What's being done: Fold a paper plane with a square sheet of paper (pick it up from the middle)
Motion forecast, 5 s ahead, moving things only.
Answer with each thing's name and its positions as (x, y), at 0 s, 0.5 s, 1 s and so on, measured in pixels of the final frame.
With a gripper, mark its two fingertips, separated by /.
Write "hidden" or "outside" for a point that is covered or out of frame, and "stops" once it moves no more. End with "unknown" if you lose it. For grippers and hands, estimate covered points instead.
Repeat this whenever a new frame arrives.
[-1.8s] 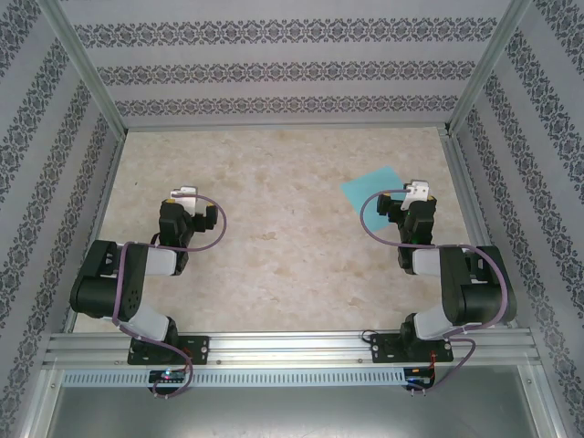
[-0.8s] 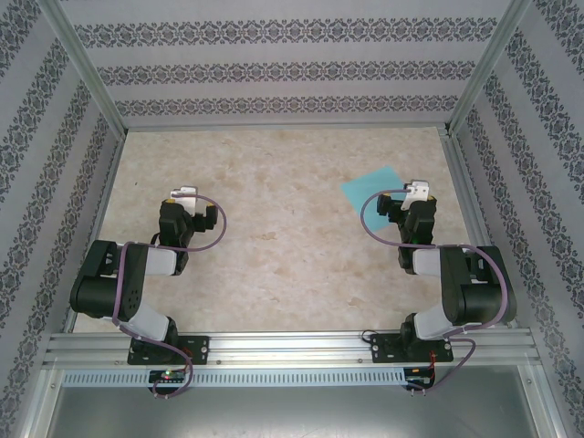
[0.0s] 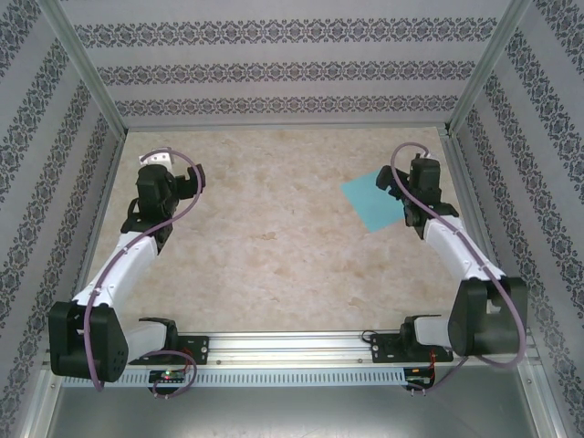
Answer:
light blue paper sheet: (381, 198) (361, 209) (342, 219) (322, 230) stops
robot's left gripper: (161, 175)/(194, 168) (180, 185)/(210, 180) (182, 191)/(212, 184) (183, 192)/(213, 185) stops
robot's right gripper: (386, 173)/(415, 187) (358, 186)/(382, 201) (345, 195)/(369, 211) (286, 234)/(314, 242) (303, 214)/(334, 217) (303, 227)/(333, 225) (303, 231)/(332, 230) (308, 229)/(330, 229) (314, 223)/(329, 223) (311, 224)/(339, 225) (311, 228)/(337, 228)

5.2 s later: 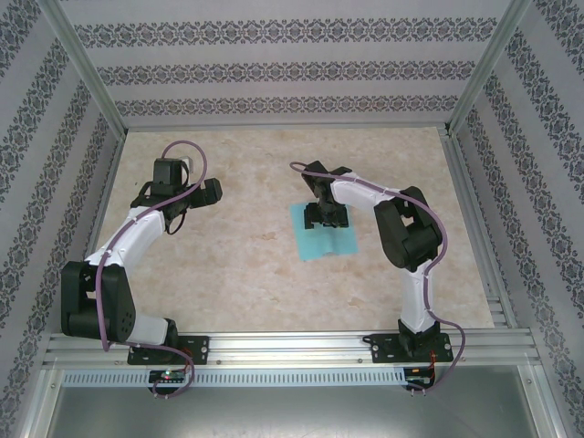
light blue paper sheet: (324, 229) (295, 223) (292, 223) (303, 226) (310, 228) (313, 229) stops
robot's left gripper: (185, 196)/(215, 189) (190, 200)/(218, 191) (221, 212)/(245, 202) (248, 220)/(267, 213) (262, 224)/(278, 218) (270, 223)/(285, 217) (274, 222)/(289, 216) (281, 219)/(295, 214) (292, 221)/(303, 217) stops
robot's right gripper: (313, 228)/(335, 228) (303, 228)/(308, 229) (281, 215)/(286, 218) (305, 225)/(314, 229) (311, 227)/(326, 231) (316, 228)/(327, 231) (321, 229)/(336, 233) stops

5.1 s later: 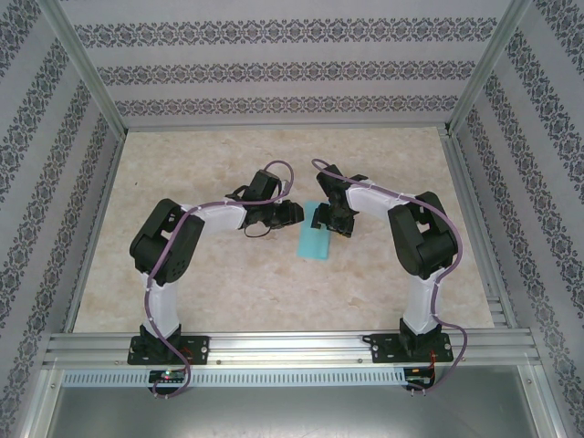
robot's left gripper: (296, 221)/(303, 218) (300, 221)/(304, 220) (306, 224)/(308, 223) (306, 226)/(307, 225) (305, 229)/(305, 229) stops
robot's right gripper: (318, 231)/(337, 237) (319, 231)/(337, 237) (319, 232)/(337, 237) (318, 232)/(337, 237) (318, 232)/(337, 237) (317, 223)/(338, 231) (310, 223)/(312, 223) (318, 228)/(320, 229) (329, 225)/(331, 226) (318, 217)/(318, 217) (335, 203)/(335, 203)

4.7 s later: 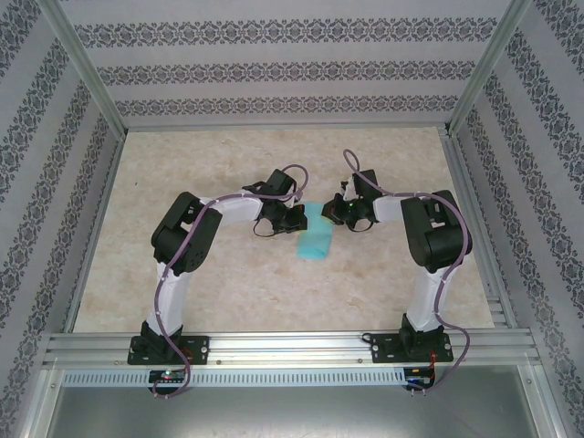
light blue paper sheet: (316, 230) (316, 230) (316, 230) (316, 230) (316, 231) (316, 231) (316, 231) (307, 232) (296, 232) stops
robot's left gripper: (304, 231)/(304, 231) (304, 231)/(304, 231) (304, 231)/(304, 231) (304, 231)/(304, 231) (304, 231)/(304, 231) (304, 231)/(304, 231) (304, 229)/(304, 229) (289, 217)/(295, 215) (263, 238)/(268, 236) (291, 243)/(291, 243) (293, 247)/(293, 247)
robot's right gripper: (322, 215)/(322, 215) (331, 199)/(331, 199) (317, 231)/(317, 231) (320, 244)/(321, 244) (318, 251)/(318, 251) (326, 262)/(326, 262) (323, 240)/(323, 240) (314, 246)/(314, 246) (286, 242)/(286, 242) (301, 230)/(301, 230) (299, 239)/(299, 239)

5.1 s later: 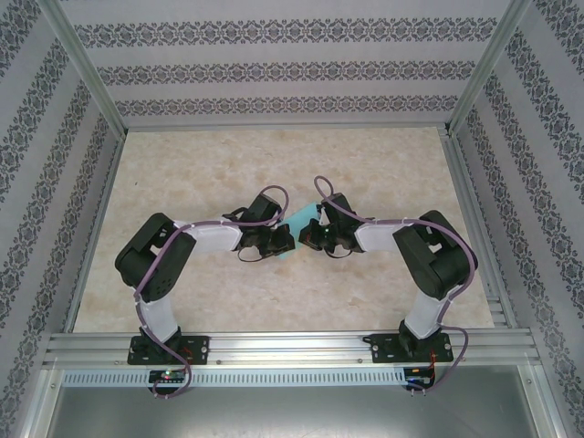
robot's left gripper: (293, 248)/(293, 248) (294, 247)/(294, 247) (291, 250)/(291, 250) (290, 251)/(290, 251) (290, 252)/(290, 252) (290, 252)/(290, 252) (290, 252)/(290, 252) (299, 246)/(299, 246) (300, 246)/(300, 246) (293, 253)/(293, 253) (282, 261)/(282, 261)
robot's right gripper: (299, 241)/(299, 241) (298, 242)/(299, 242) (297, 243)/(297, 243) (302, 240)/(303, 240) (319, 227)/(319, 227) (330, 212)/(330, 212) (305, 234)/(305, 234) stops

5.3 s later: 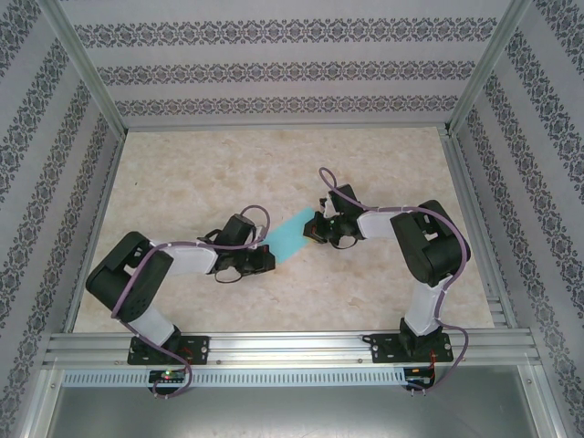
robot's left gripper: (275, 267)/(275, 267) (240, 229)/(248, 223) (219, 231)/(233, 220) (220, 237)/(234, 226) (228, 241)/(243, 231) (253, 251)/(268, 243) (269, 262)/(283, 255) (275, 263)/(289, 257) (276, 263)/(291, 258) (277, 263)/(293, 258) (280, 261)/(294, 258)
robot's right gripper: (304, 235)/(304, 235) (282, 225)/(282, 225) (272, 239)/(272, 239) (274, 256)/(274, 256) (289, 238)/(301, 238) (290, 232)/(302, 233) stops

